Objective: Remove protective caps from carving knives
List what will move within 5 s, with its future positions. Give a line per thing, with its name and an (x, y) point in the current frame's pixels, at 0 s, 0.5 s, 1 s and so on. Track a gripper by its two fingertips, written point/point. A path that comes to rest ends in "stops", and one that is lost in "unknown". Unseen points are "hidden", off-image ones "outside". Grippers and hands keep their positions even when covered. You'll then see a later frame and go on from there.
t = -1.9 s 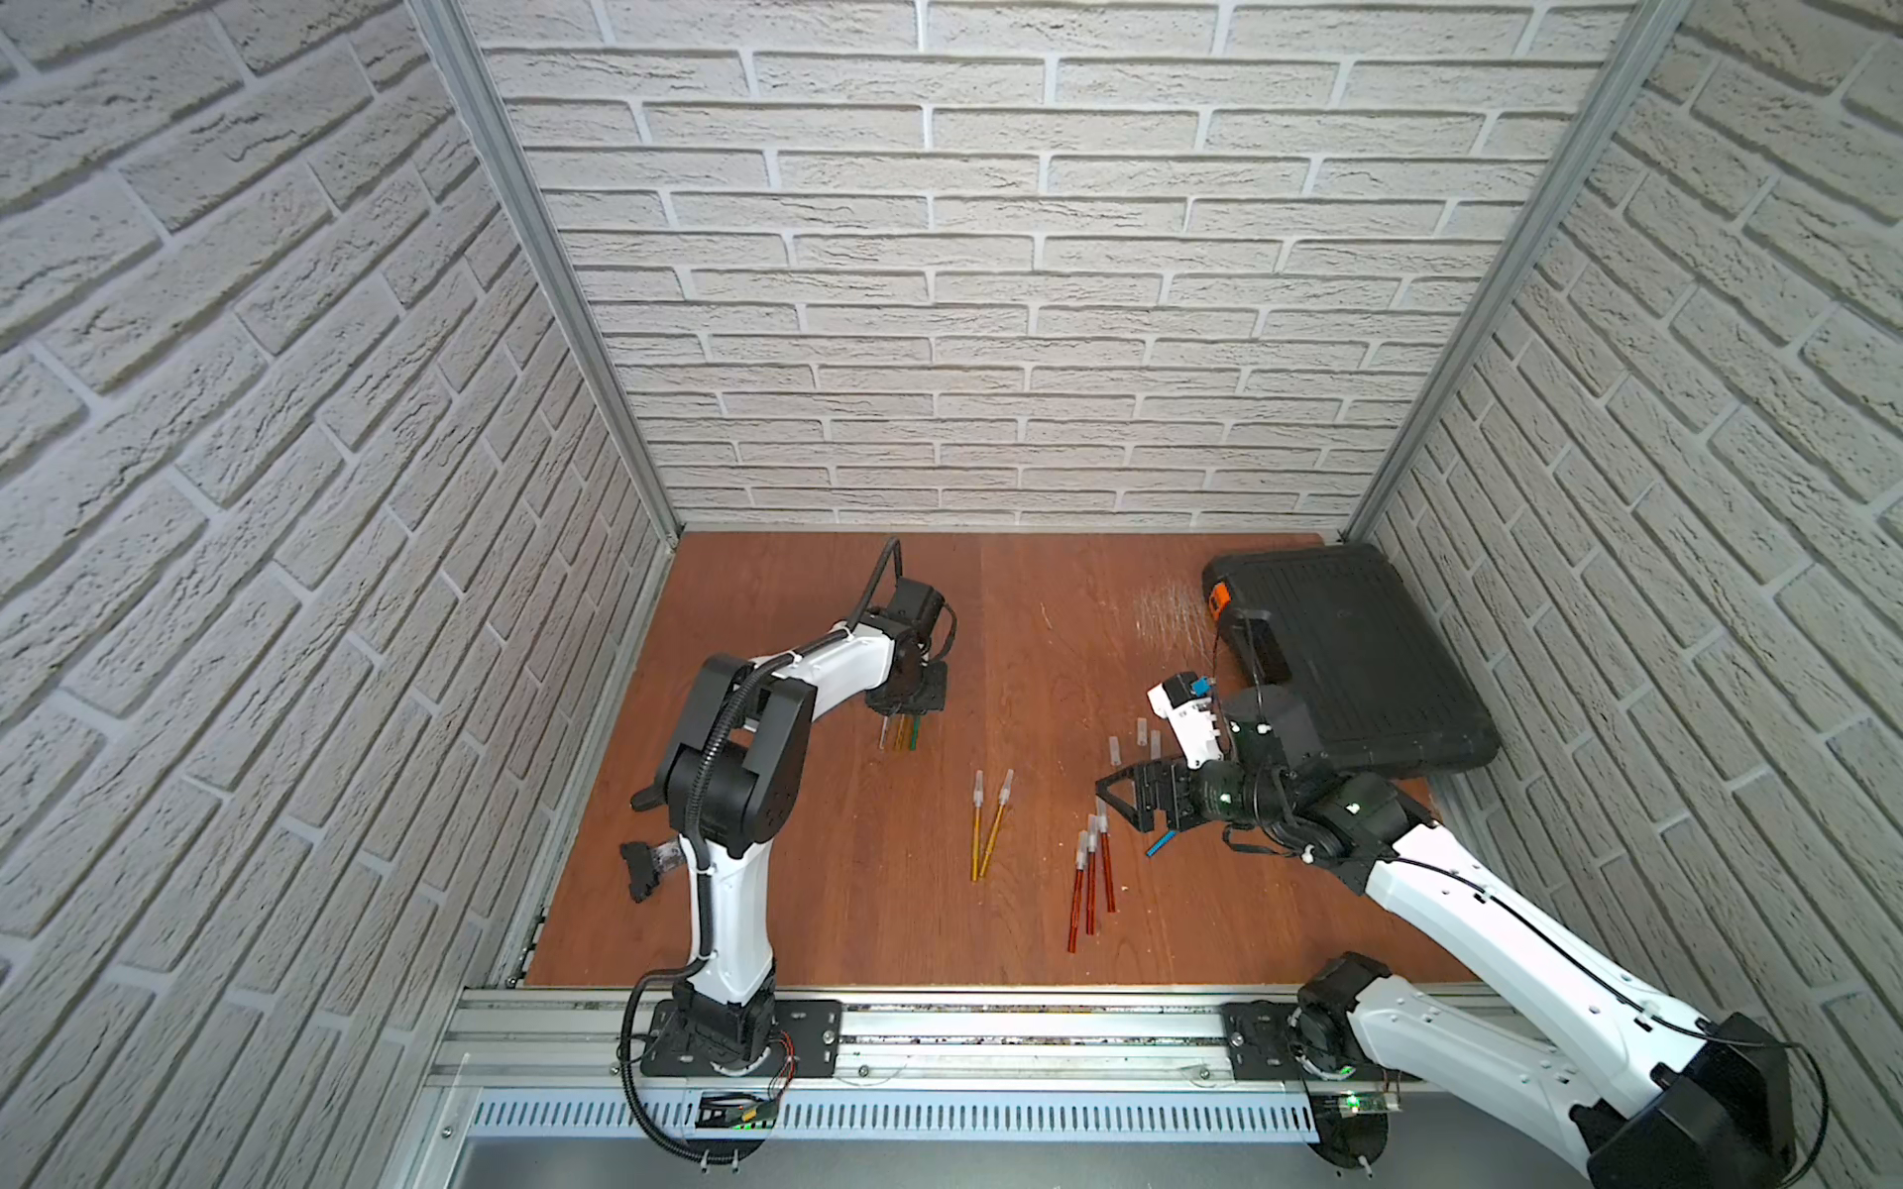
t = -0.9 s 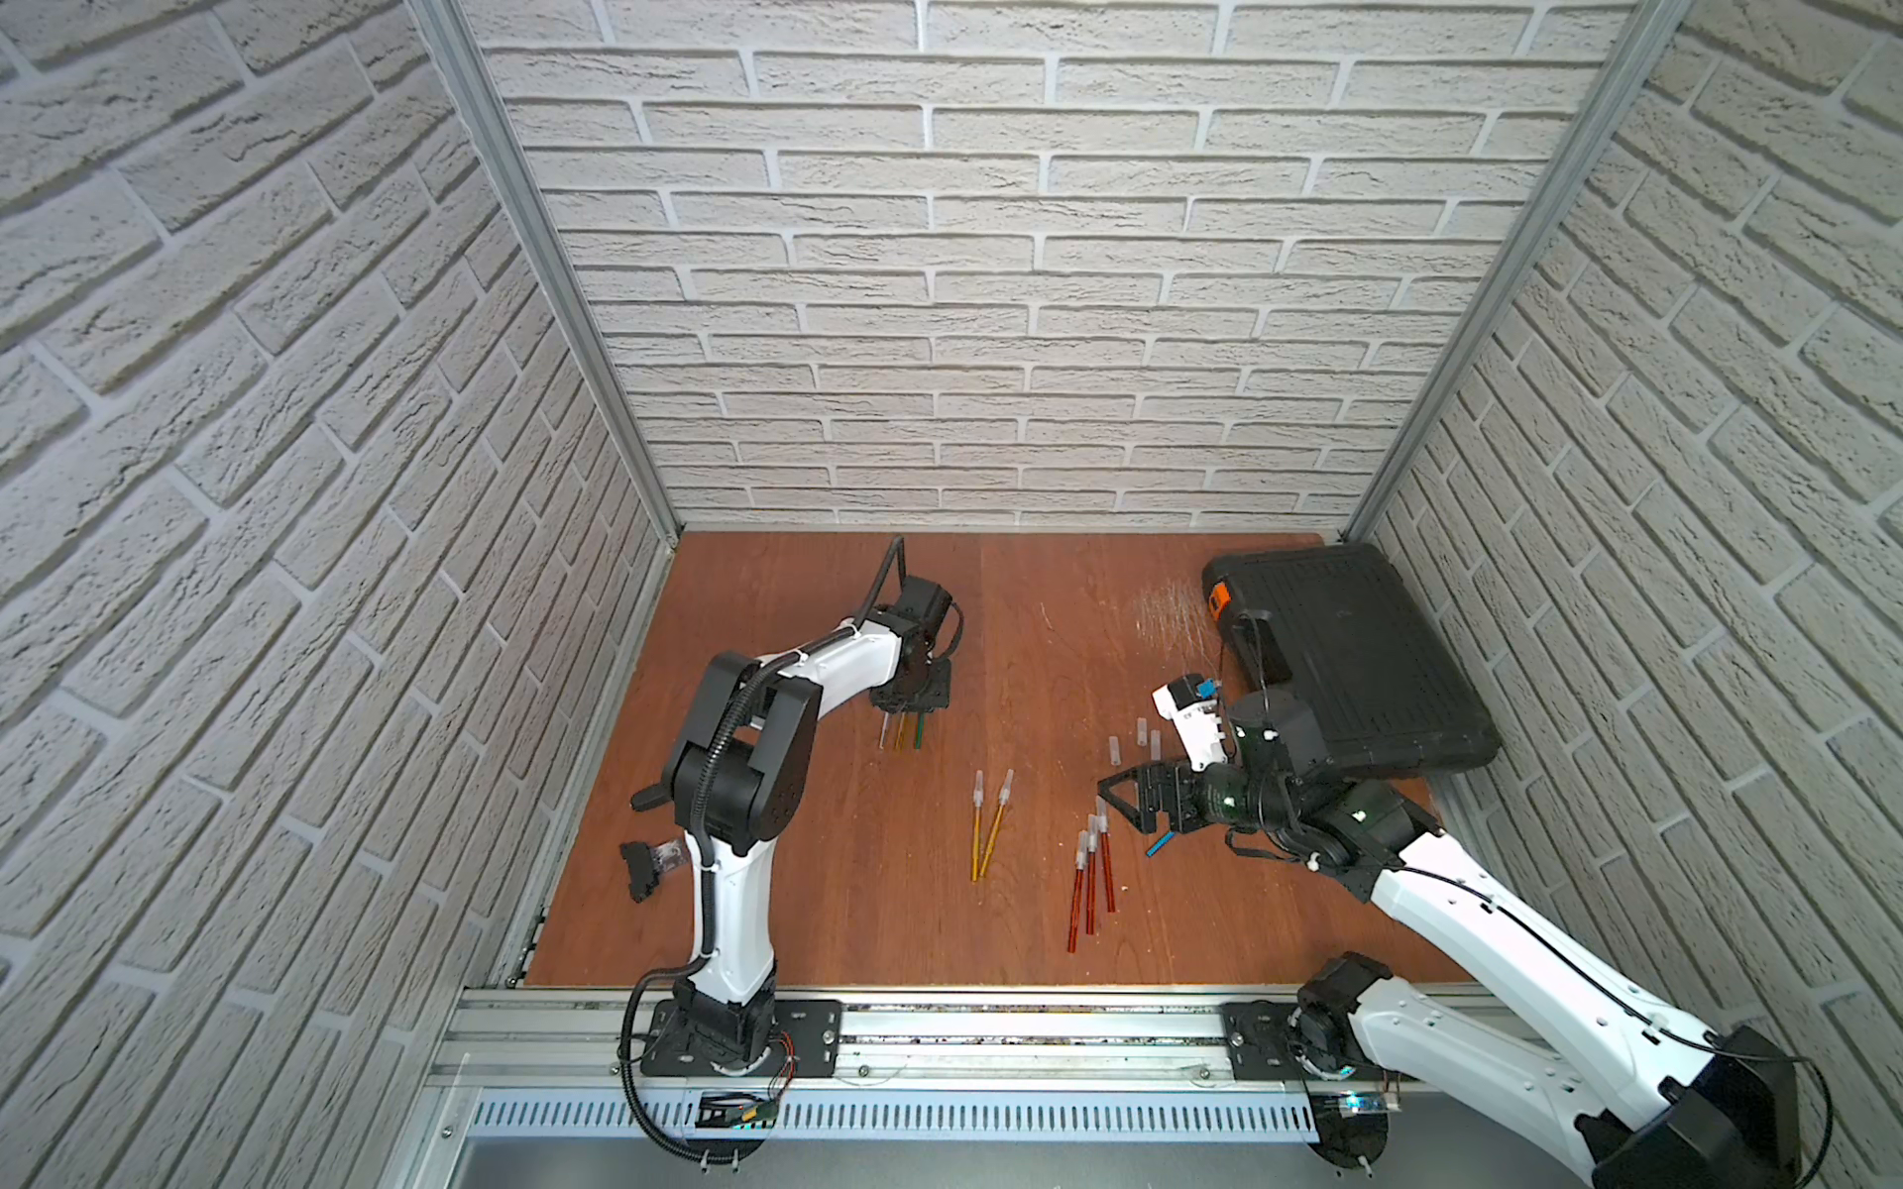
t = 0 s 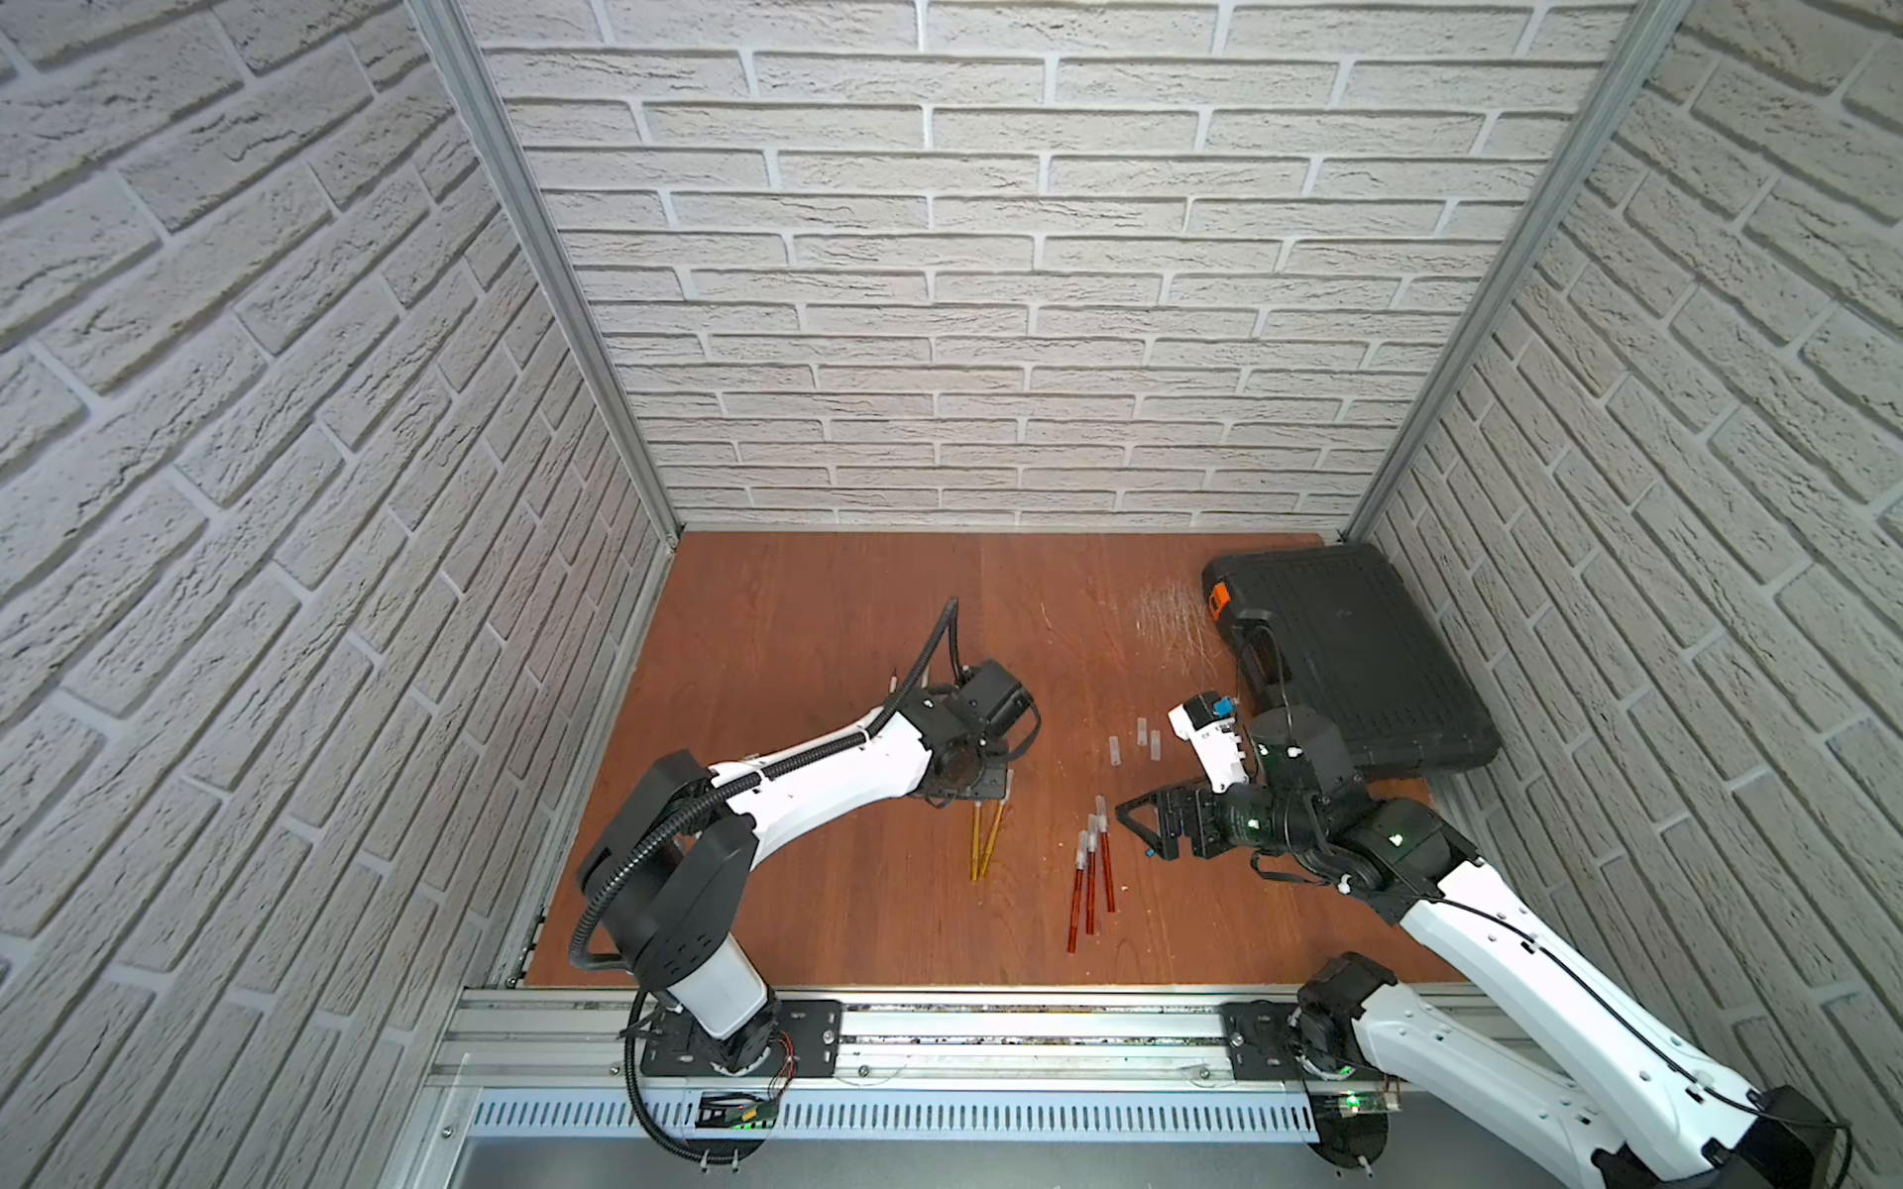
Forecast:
gold carving knife: (975, 829) (975, 829) (975, 829) (975, 829) hidden (1017, 806) (1067, 817) (1091, 814) stops
clear plastic cap: hidden hidden hidden hidden hidden (1026, 758) (1078, 775) (1103, 770) stops
robot's left gripper: (963, 777)/(981, 777) (977, 820)/(995, 820) (971, 831)/(987, 833) (971, 834)/(982, 834) (970, 830)/(977, 831) (1008, 802)/(1015, 803) (1073, 813)/(1079, 815) (1096, 810)/(1102, 812) stops
robot's right gripper: (1119, 814)/(1171, 796) (1123, 815)/(1177, 799) (1126, 813)/(1181, 796) (1128, 811)/(1184, 795) (1132, 808)/(1187, 794) (1123, 784)/(1173, 784) (1082, 759)/(1123, 770) (1073, 745)/(1096, 752) stops

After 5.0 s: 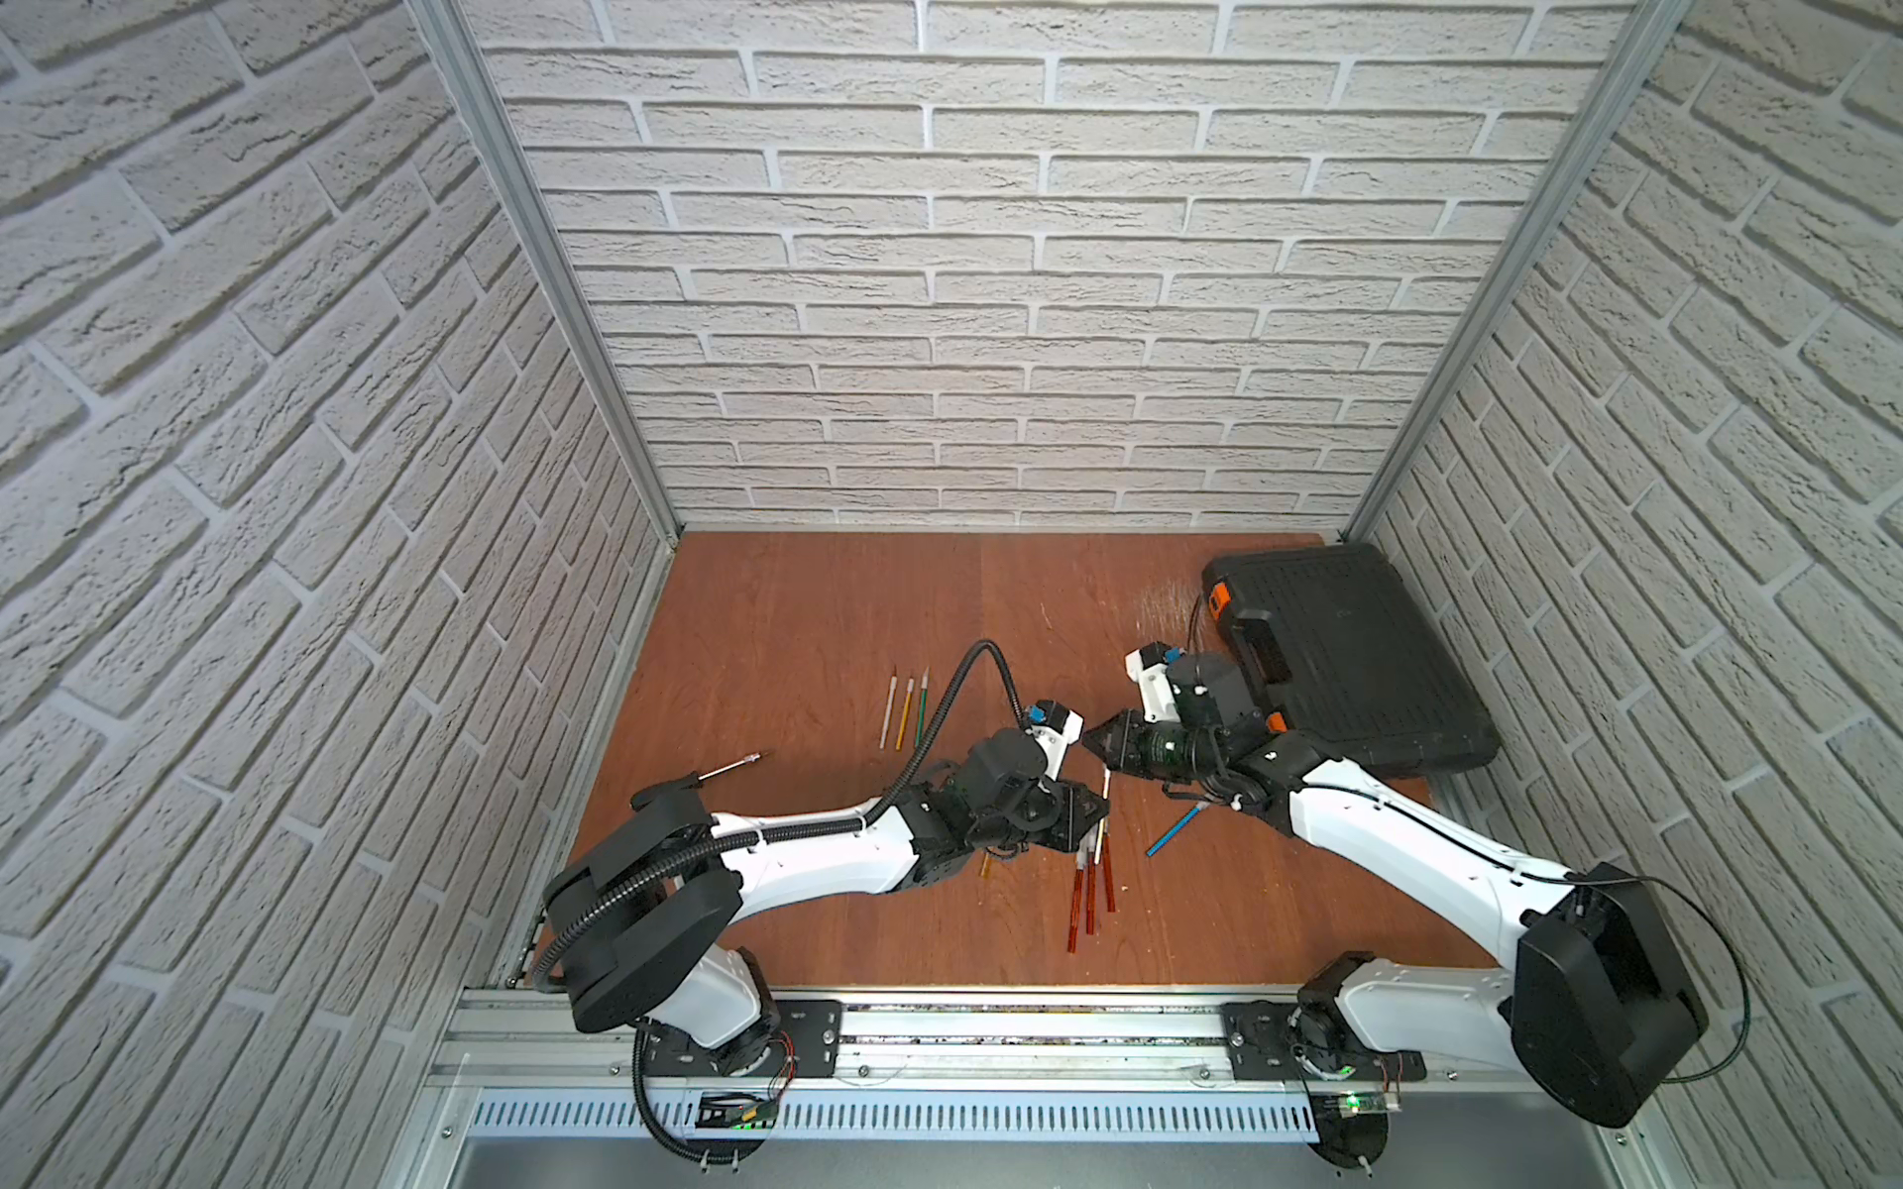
gold carving knife: (1103, 811) (1103, 806) (1118, 832) (1076, 820) (1030, 803) (1018, 805) (1014, 809) (1014, 809) (1011, 811) (981, 788) (962, 759)
robot's left gripper: (1104, 810)/(1110, 811) (1106, 803)/(1111, 804) (1116, 827)/(1122, 828) (1093, 831)/(1098, 833) (1022, 798)/(1028, 799) (1013, 801)/(1019, 802) (1012, 803)/(1018, 804) (1012, 803)/(1018, 804) (1010, 805)/(1015, 806) (981, 794)/(986, 794) (961, 758)/(966, 757)
robot's right gripper: (1084, 738)/(1090, 740) (1085, 728)/(1091, 730) (1091, 685)/(1097, 687) (1102, 680)/(1109, 681) (1125, 703)/(1133, 704) (1111, 715)/(1119, 716) (1106, 710)/(1113, 710) (1112, 709)/(1123, 709) (1111, 711)/(1126, 712) (1095, 723)/(1116, 724) (1100, 765)/(1120, 767)

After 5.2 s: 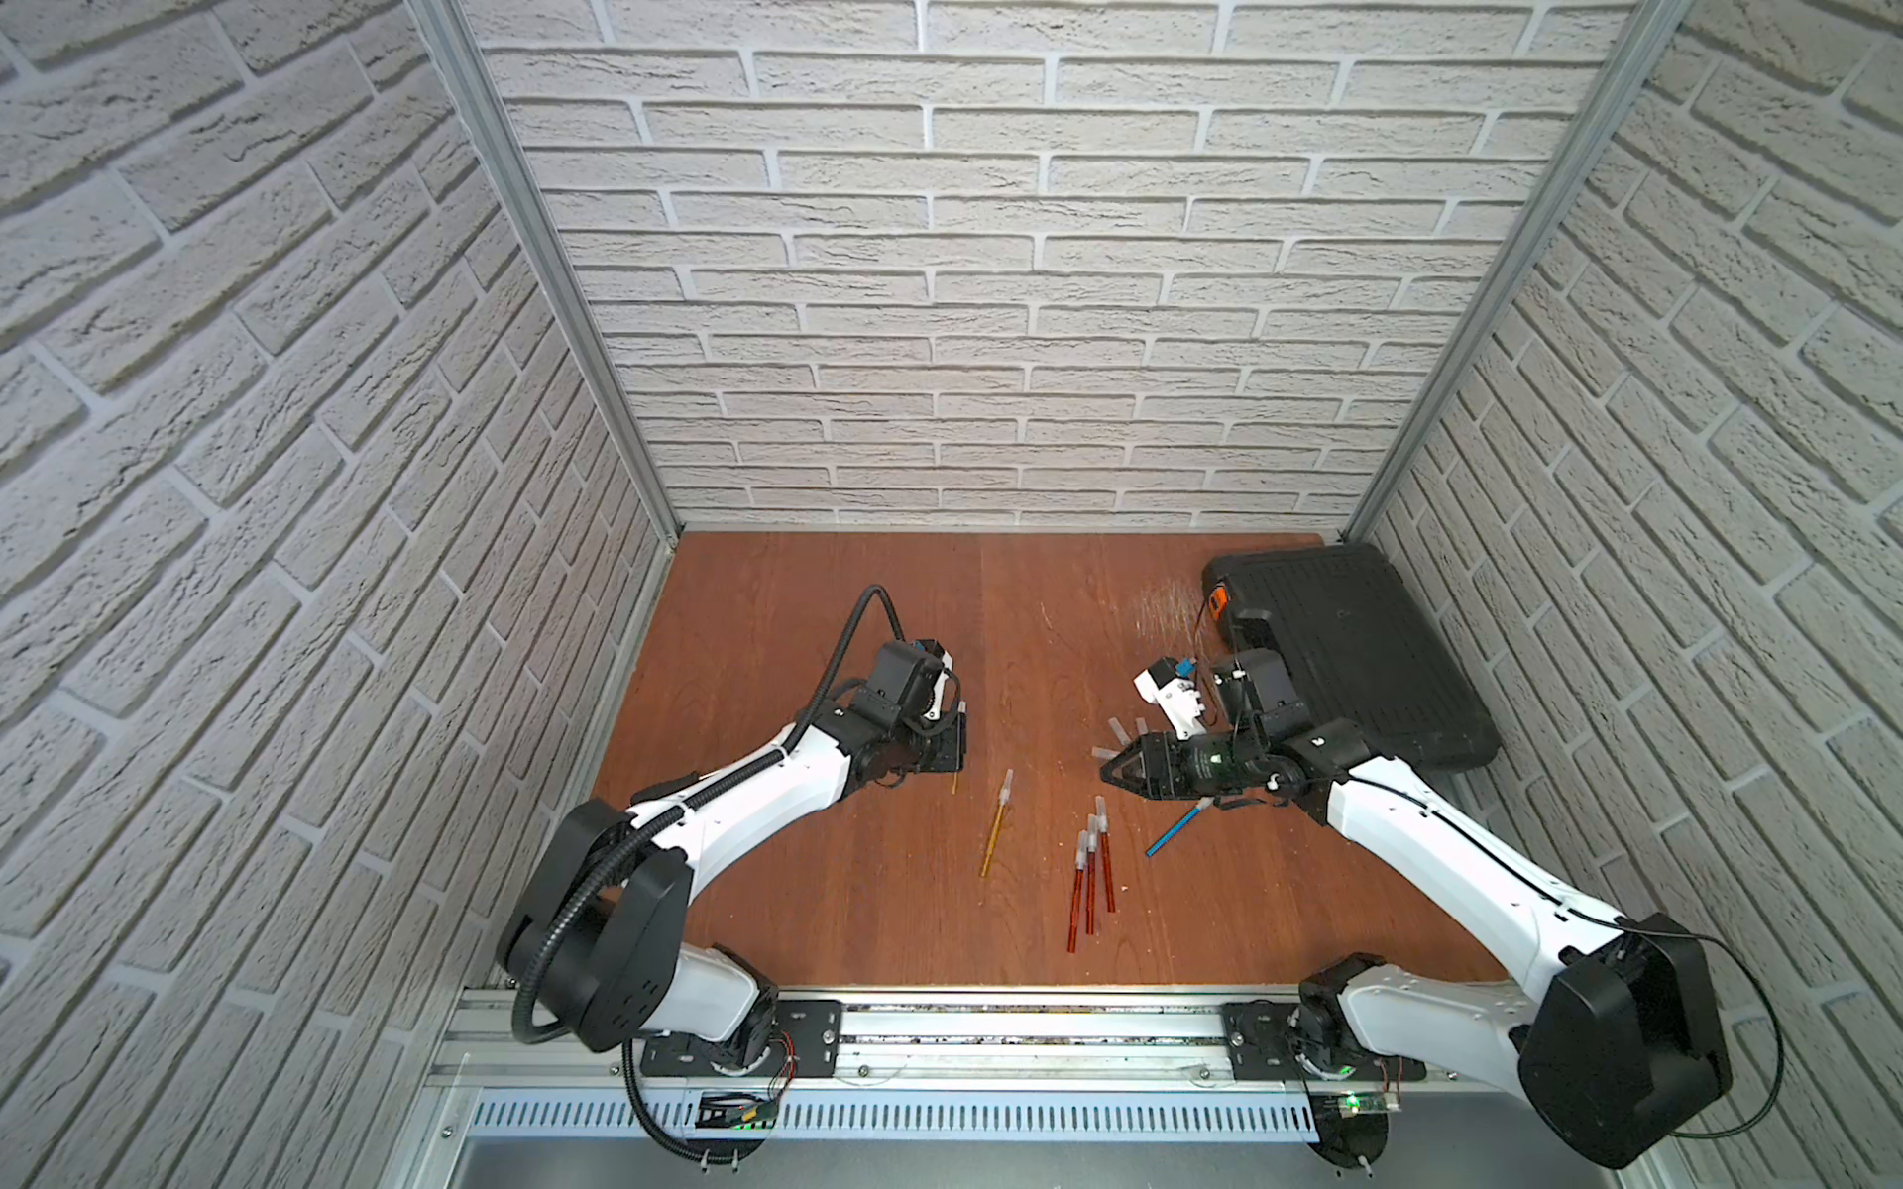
gold carving knife: (957, 746) hidden (944, 718) stops
robot's left gripper: (957, 745)/(963, 745) (956, 726)/(962, 727) (943, 726)/(948, 726) (936, 714)/(942, 715) (934, 713)/(942, 713) (932, 712)/(944, 713) (943, 691)/(959, 693) (971, 755)/(989, 759) (989, 811)/(1008, 816) (990, 826)/(1011, 831) (987, 835)/(1005, 839)
robot's right gripper: (1104, 774)/(1124, 775) (1110, 779)/(1130, 779) (1124, 769)/(1148, 768) (1136, 764)/(1163, 762) (1138, 765)/(1166, 762) stops

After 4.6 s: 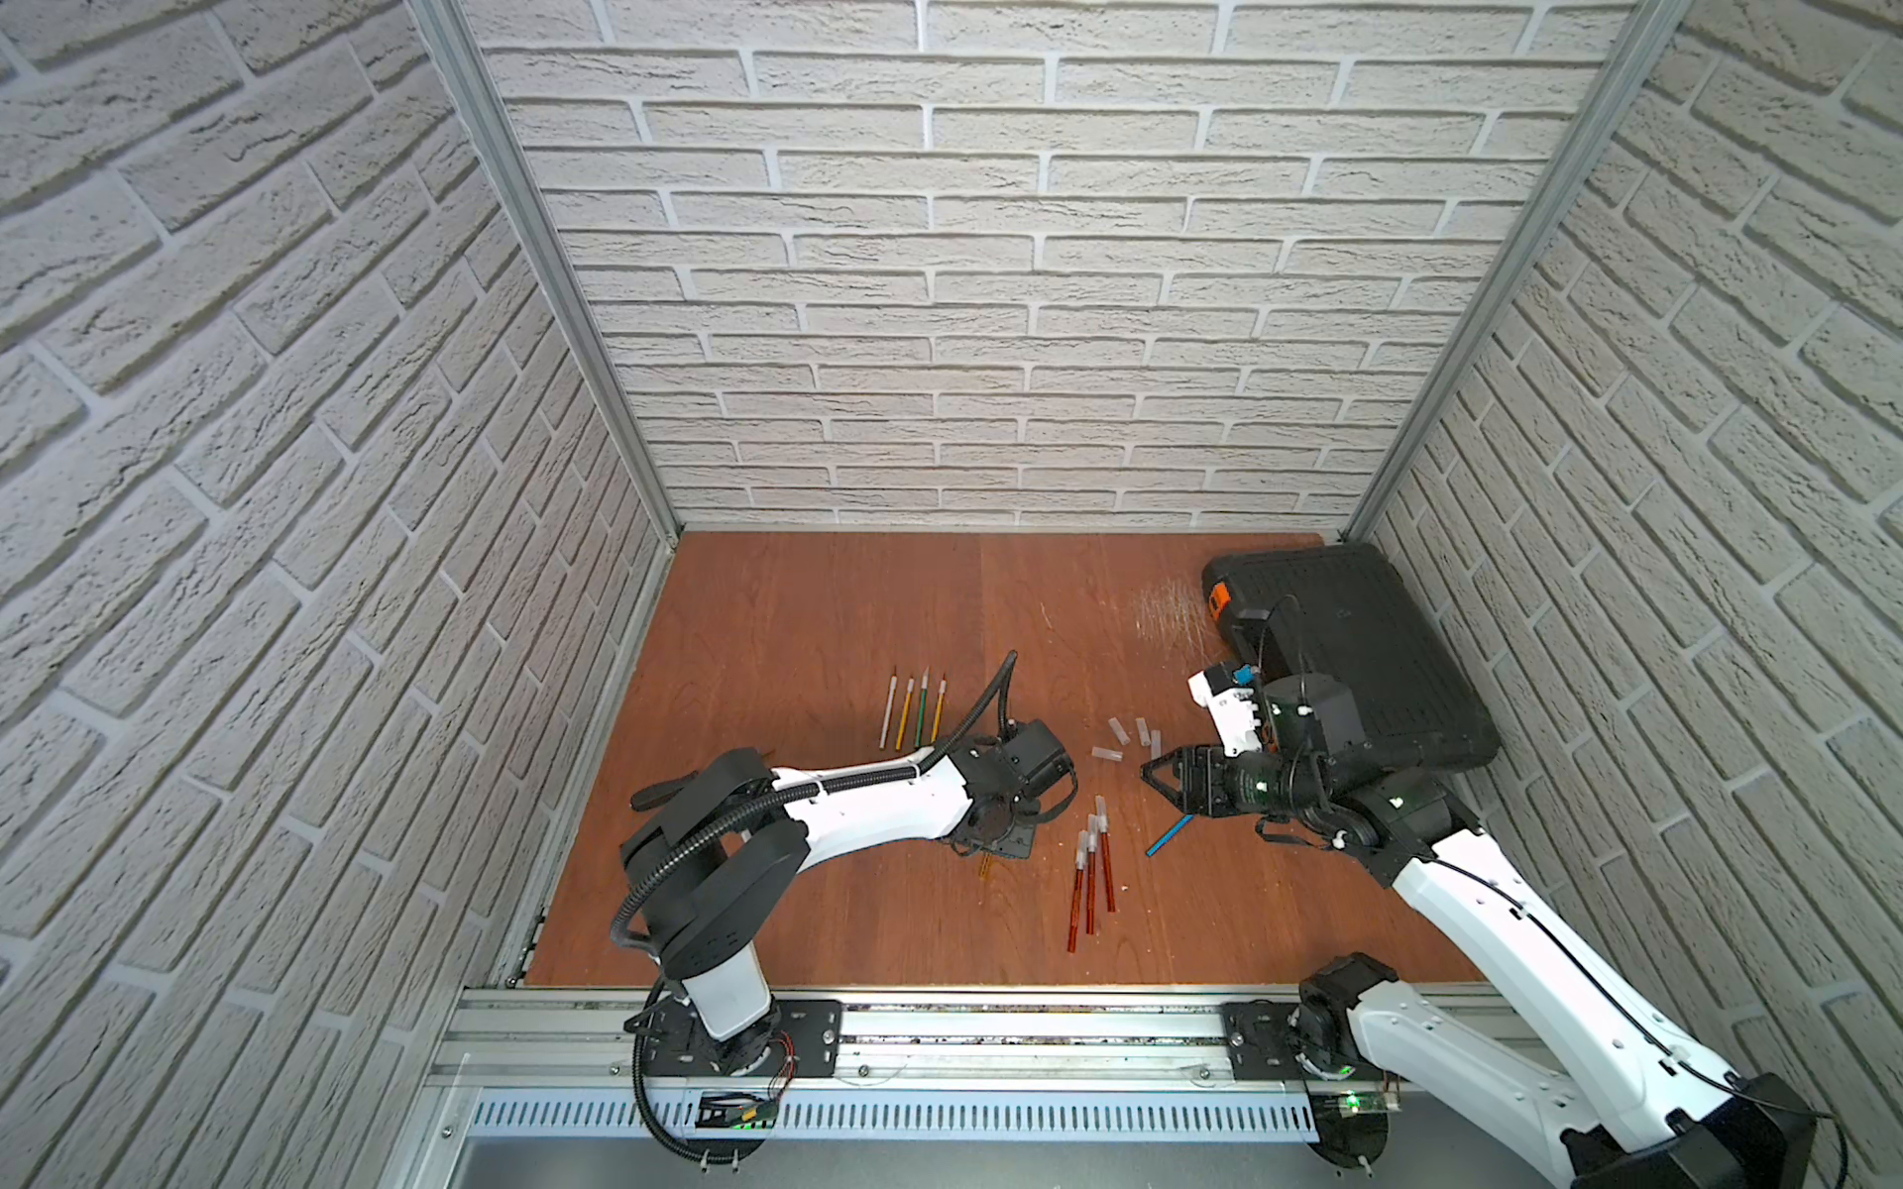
gold carving knife: (996, 826) (996, 826) (996, 826) hidden hidden (1051, 810) (1053, 817) (1055, 810) (1056, 801) (1060, 792) (1069, 791)
robot's left gripper: (989, 829)/(1009, 834) (987, 836)/(1005, 840) (991, 839)/(998, 841) (1018, 823)/(1025, 824) (1040, 827)/(1046, 828) (1050, 819)/(1056, 819) (1051, 821)/(1057, 822) (1054, 818)/(1059, 819) (1056, 810)/(1061, 811) (1064, 804)/(1069, 804) (1071, 799)/(1077, 798)
robot's right gripper: (1144, 772)/(1174, 770) (1144, 775)/(1174, 773) (1143, 771)/(1172, 769) (1127, 773)/(1152, 776) (1074, 774)/(1096, 780) (1051, 763)/(1068, 769) (1051, 754)/(1059, 756) (1053, 745)/(1058, 747) (1053, 736)/(1059, 738) (1060, 728)/(1066, 730) (1067, 723)/(1073, 725)

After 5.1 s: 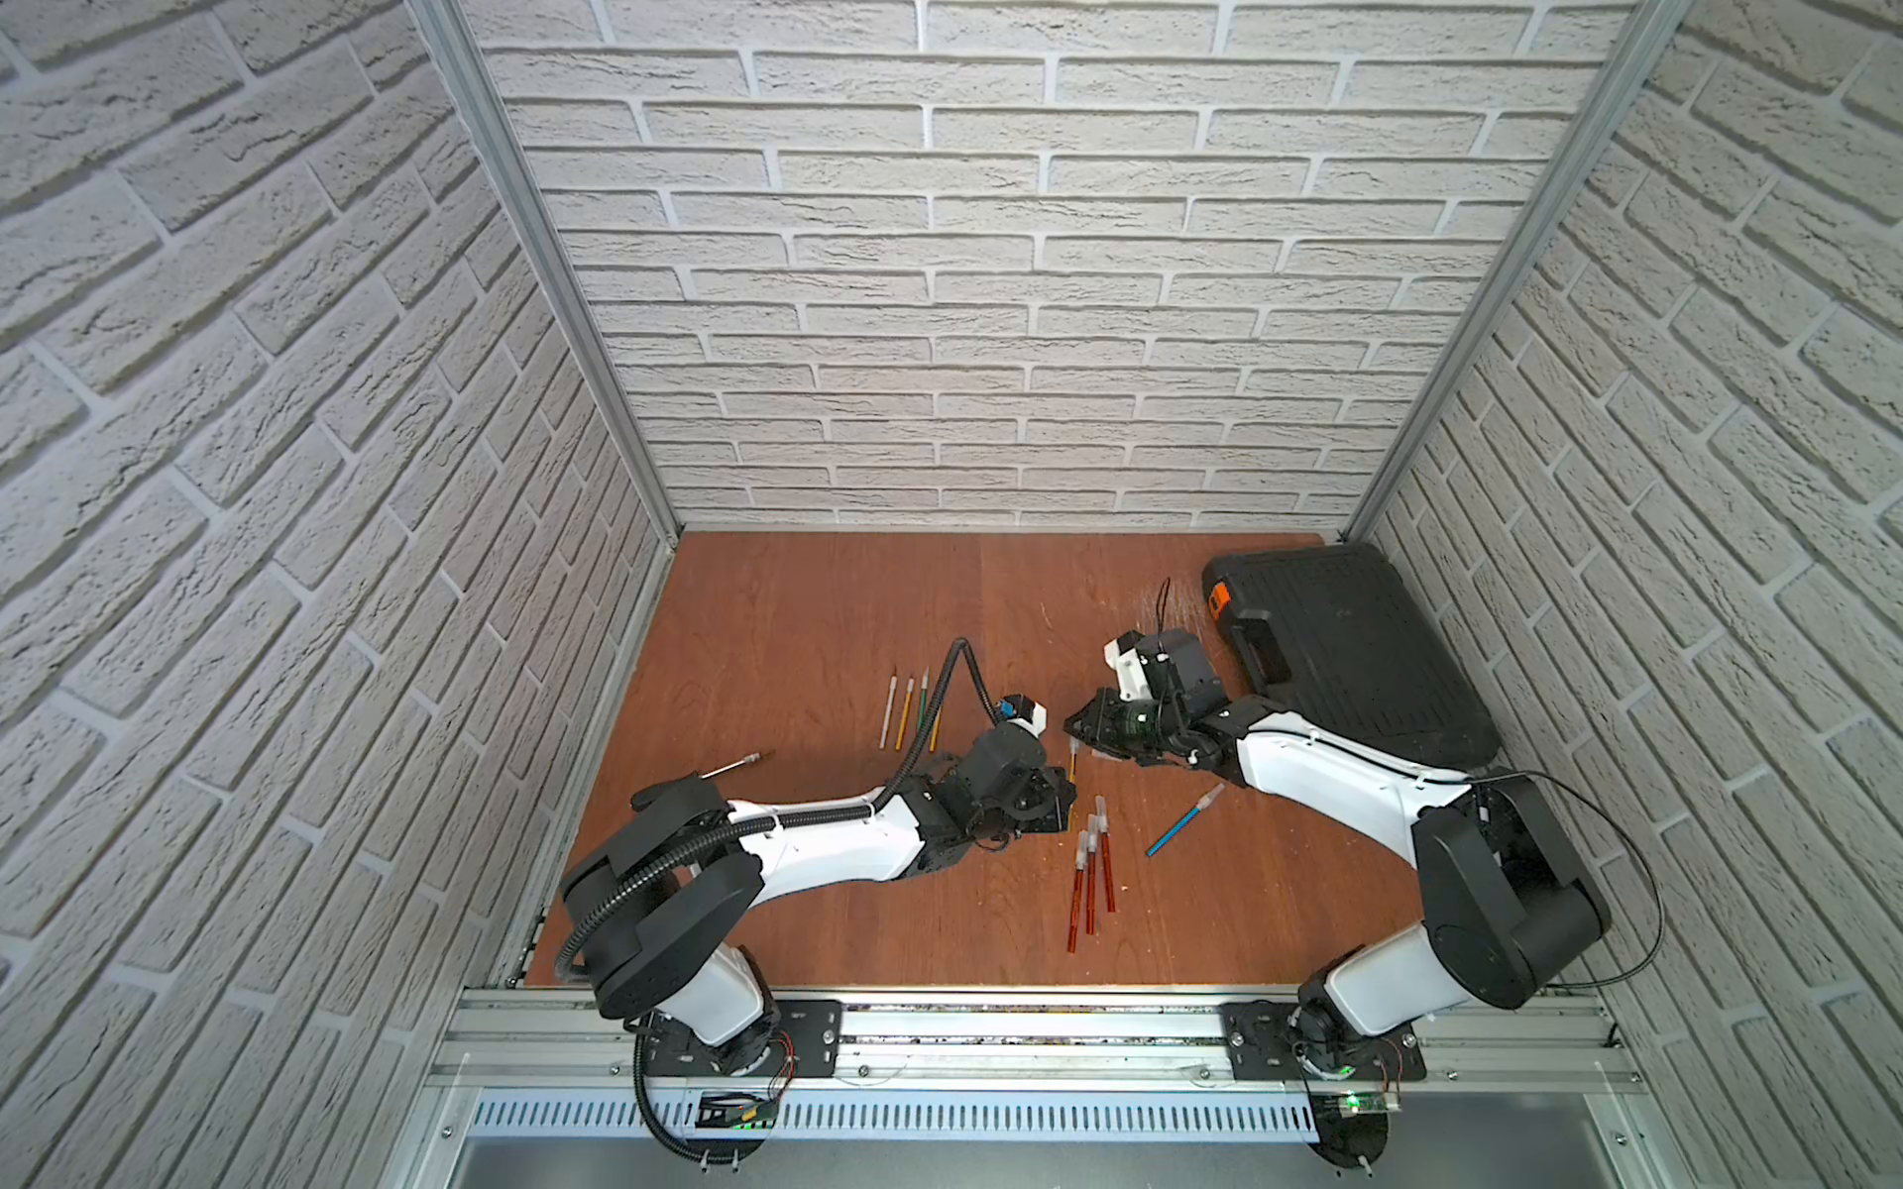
gold carving knife: (1070, 791) (1112, 841) (1094, 841) (1020, 785) (1012, 785) (1011, 786) (1024, 794) (1072, 807) (1125, 811) stops
robot's left gripper: (1072, 798)/(1078, 798) (1105, 842)/(1110, 842) (1088, 843)/(1094, 843) (1018, 802)/(1023, 802) (1009, 803)/(1014, 802) (1009, 803)/(1015, 803) (1012, 809)/(1018, 809) (1070, 829)/(1075, 830) (1123, 823)/(1129, 824) (1128, 811)/(1133, 811) (1139, 803)/(1144, 803)
robot's right gripper: (1069, 722)/(1075, 725) (1092, 675)/(1098, 678) (1101, 674)/(1108, 676) (1134, 739)/(1146, 741) (1136, 758)/(1156, 761) (1125, 766)/(1153, 769) (1106, 765)/(1159, 770) (1094, 737)/(1145, 750) stops

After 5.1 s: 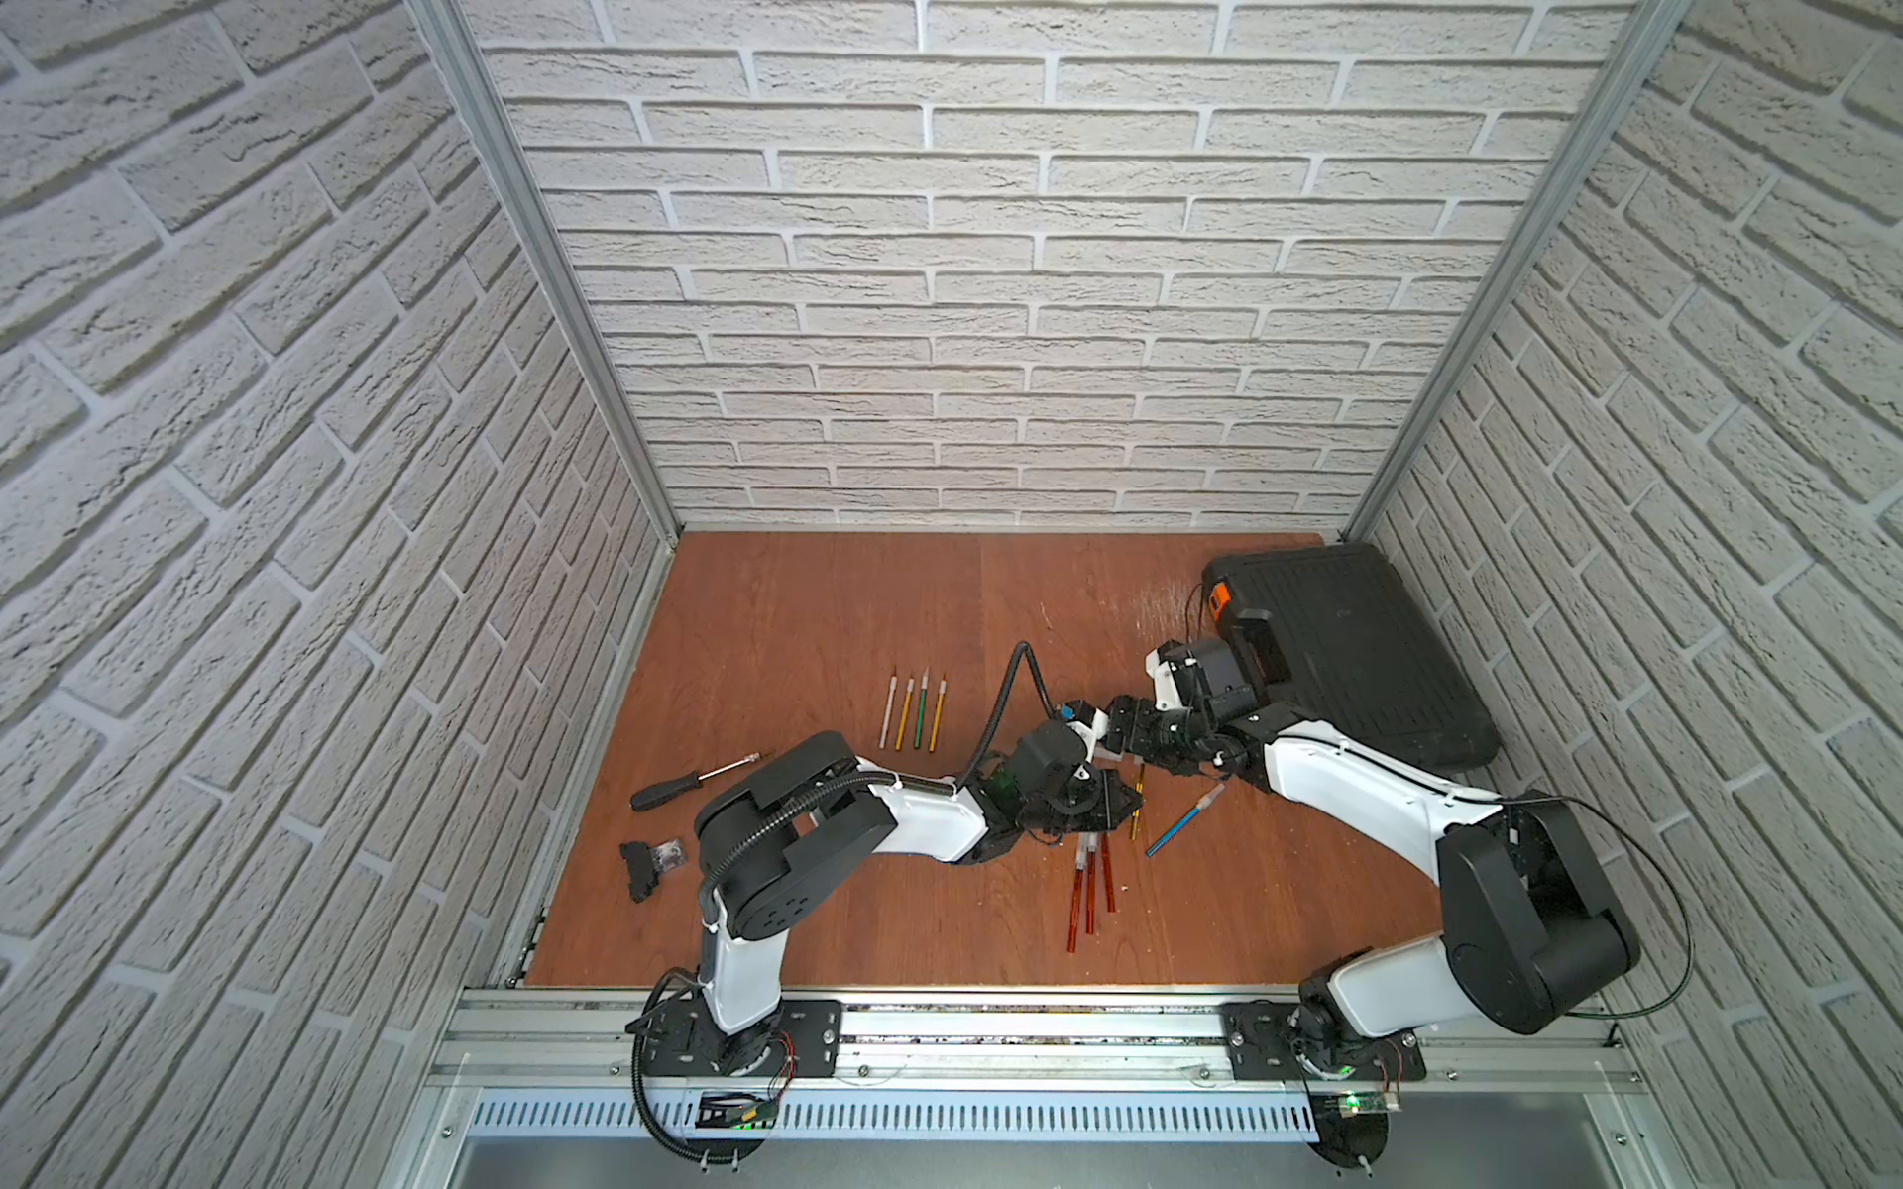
gold carving knife: (1139, 803) (1134, 803) (1116, 802) (1045, 782) (975, 746) hidden (951, 719) (951, 719) (951, 719) hidden (951, 719)
robot's left gripper: (1139, 805)/(1143, 805) (1130, 810)/(1135, 810) (1122, 810)/(1127, 810) (1042, 793)/(1047, 792) (966, 760)/(971, 759) (957, 733)/(963, 734) (950, 730)/(955, 730) (945, 729)/(957, 730) (948, 726)/(961, 727) (1000, 801)/(1015, 803) (1054, 847)/(1071, 848)
robot's right gripper: (1091, 728)/(1137, 745) (1092, 729)/(1138, 746) (1100, 725)/(1146, 739) (1106, 727)/(1150, 734) (1099, 764)/(1143, 763) (1088, 779)/(1132, 773) (1089, 778)/(1134, 772) (1095, 784)/(1141, 777) (1097, 787)/(1144, 780) (1109, 794)/(1157, 786) (1132, 805)/(1182, 796)

